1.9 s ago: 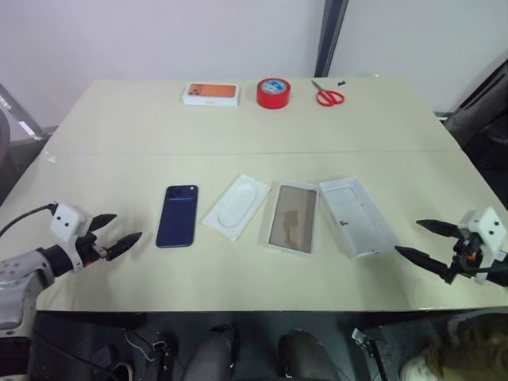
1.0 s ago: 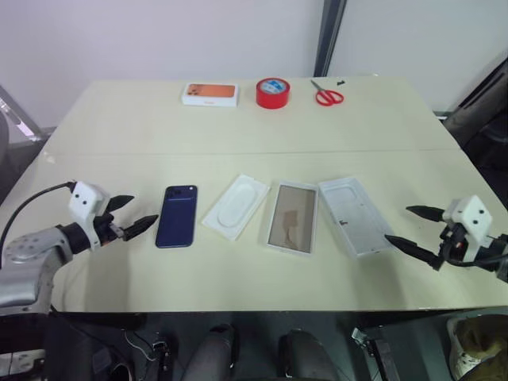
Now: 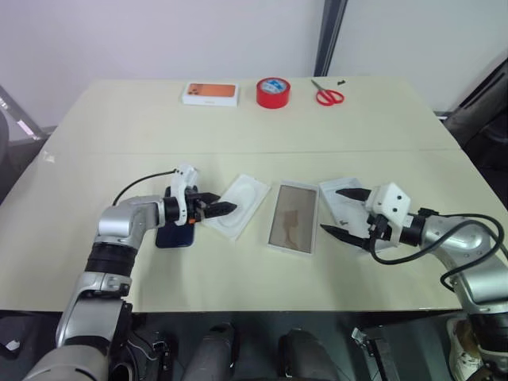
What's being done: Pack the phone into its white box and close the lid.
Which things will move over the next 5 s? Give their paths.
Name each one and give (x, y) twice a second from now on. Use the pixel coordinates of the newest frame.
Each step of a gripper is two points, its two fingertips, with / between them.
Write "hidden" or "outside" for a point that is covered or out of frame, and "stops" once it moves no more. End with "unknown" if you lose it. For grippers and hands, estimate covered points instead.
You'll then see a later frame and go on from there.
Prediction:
white insert tray: (237, 206) (240, 208) (240, 196) (240, 184) (243, 170) (249, 172) (253, 187) (258, 197) (258, 200) stops
white box base with brown interior: (293, 217) (293, 217) (291, 216) (289, 215) (279, 207) (262, 201) (260, 202) (260, 202) (257, 202) stops
left gripper: (237, 206)/(221, 197) (234, 211)/(231, 210) (232, 198)/(228, 198) (229, 185)/(226, 186) (230, 171)/(227, 174) (235, 174)/(232, 176) (240, 189)/(237, 191) (247, 194)/(242, 197) (227, 194)/(216, 190) (207, 198)/(192, 187) (208, 202)/(193, 191)
right gripper: (320, 225)/(335, 191) (317, 221)/(334, 189) (304, 231)/(316, 208) (290, 241)/(297, 227) (271, 242)/(274, 236) (264, 234)/(266, 218) (290, 224)/(295, 206) (293, 212)/(300, 194) (279, 194)/(283, 186) (260, 192)/(262, 191) (246, 201)/(247, 199)

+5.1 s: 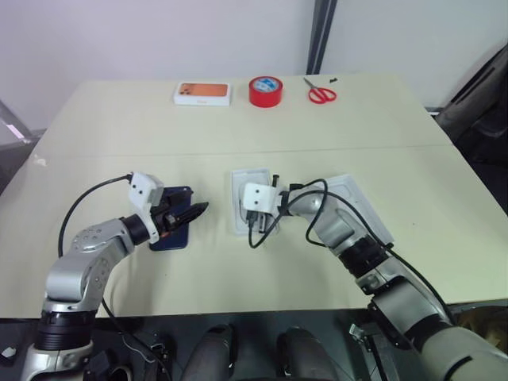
dark blue phone: (171, 217) (171, 217) (167, 219) (166, 220) (175, 219) (181, 214) (185, 206) (180, 208) (190, 195) (197, 190) (204, 187)
left gripper: (209, 203)/(194, 191) (210, 204)/(194, 192) (183, 198)/(167, 193) (152, 221)/(148, 224) (168, 217)/(160, 223) (181, 217)/(175, 222) (186, 215)/(181, 219) (183, 214)/(179, 219) (196, 202)/(191, 206) (201, 197)/(196, 202) (210, 194)/(205, 199)
right gripper: (243, 203)/(245, 201) (242, 202)/(244, 200) (238, 183)/(240, 182) (191, 217)/(193, 214) (191, 224)/(192, 221) (192, 225)/(194, 222) (195, 225)/(197, 221) (199, 207)/(202, 204) (250, 240)/(252, 213) (255, 244)/(254, 223) (253, 235)/(253, 231)

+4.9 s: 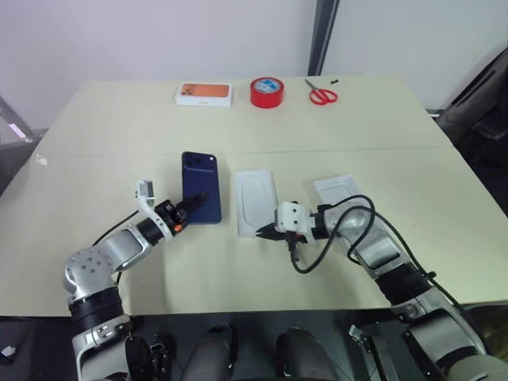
dark blue phone: (202, 187) (214, 184) (229, 193) (244, 200) (245, 203) (249, 204) (252, 203) (252, 206) (252, 206) (265, 208) (288, 213)
white insert tray: (256, 202) (246, 204) (248, 204) (246, 205) (246, 205) (251, 206) (252, 206) hidden hidden hidden hidden
white box base with brown interior: (256, 203) (246, 205) (248, 206) (246, 206) (246, 206) (251, 206) (252, 207) (252, 207) (252, 207) (265, 210) (288, 215)
left gripper: (207, 194)/(202, 199) (219, 191)/(214, 196) (233, 201)/(229, 206) (244, 201)/(239, 206) (242, 206)/(237, 210) (252, 212)/(247, 215) (251, 208)/(244, 212) (246, 215)/(237, 217) (202, 205)/(200, 206) (239, 208)/(237, 210) (267, 216)/(265, 218)
right gripper: (256, 235)/(256, 231) (242, 237)/(244, 233) (261, 237)/(264, 209) (271, 230)/(277, 203) (272, 225)/(279, 198) (268, 222)/(275, 196) (269, 221)/(275, 195) (269, 221)/(276, 194) (281, 197)/(282, 194) (289, 205)/(289, 203) (308, 210)/(309, 208)

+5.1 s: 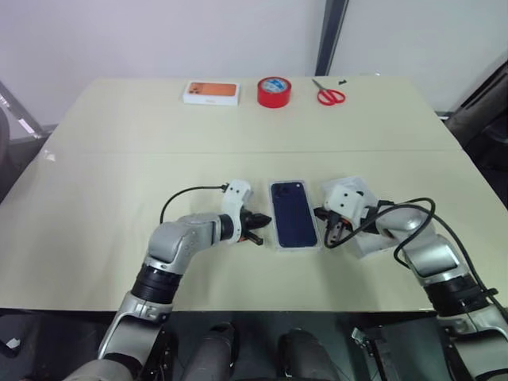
white box lid with blue phone picture: (363, 217) (363, 217) (363, 217) (363, 217) (360, 214) (328, 195) (269, 167) (254, 184) (247, 204) (258, 207) (283, 211)
left gripper: (271, 218)/(270, 220) (252, 208)/(251, 210) (237, 189)/(224, 176) (234, 214)/(225, 195) (236, 224)/(227, 202) (235, 212)/(225, 192) (233, 191)/(220, 175) (232, 190)/(218, 175) (233, 196)/(223, 183) (249, 204)/(246, 203) (281, 194)/(279, 193)
right gripper: (313, 211)/(314, 209) (320, 217)/(321, 214) (332, 212)/(348, 192) (330, 224)/(345, 203) (332, 226)/(342, 211) (311, 206)/(315, 202) (259, 173)/(263, 176) (247, 189)/(252, 191) (239, 208)/(244, 211) (257, 198)/(263, 201) (320, 164)/(322, 167)

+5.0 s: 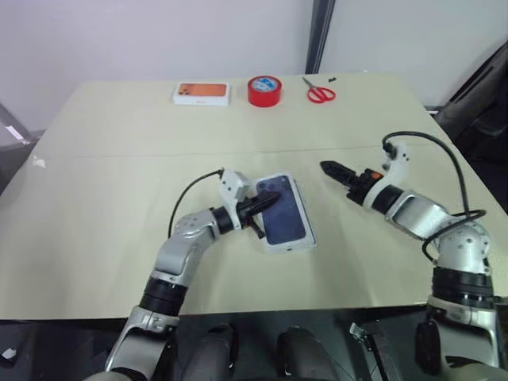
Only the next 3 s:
white box base with brown interior: (287, 214) (290, 214) (297, 214) stops
white box lid with blue phone picture: (283, 211) (287, 212) (296, 211) stops
left gripper: (281, 194)/(279, 193) (248, 212)/(246, 210) (271, 219)/(269, 217) (276, 215)/(273, 214) (275, 205)/(273, 204) (286, 205)/(284, 203) (269, 198)/(253, 183)
right gripper: (320, 164)/(322, 167) (315, 196)/(317, 194) (314, 201)/(316, 199) (317, 200)/(319, 198) (316, 203)/(318, 201) (309, 215)/(311, 213) (301, 209)/(317, 188)

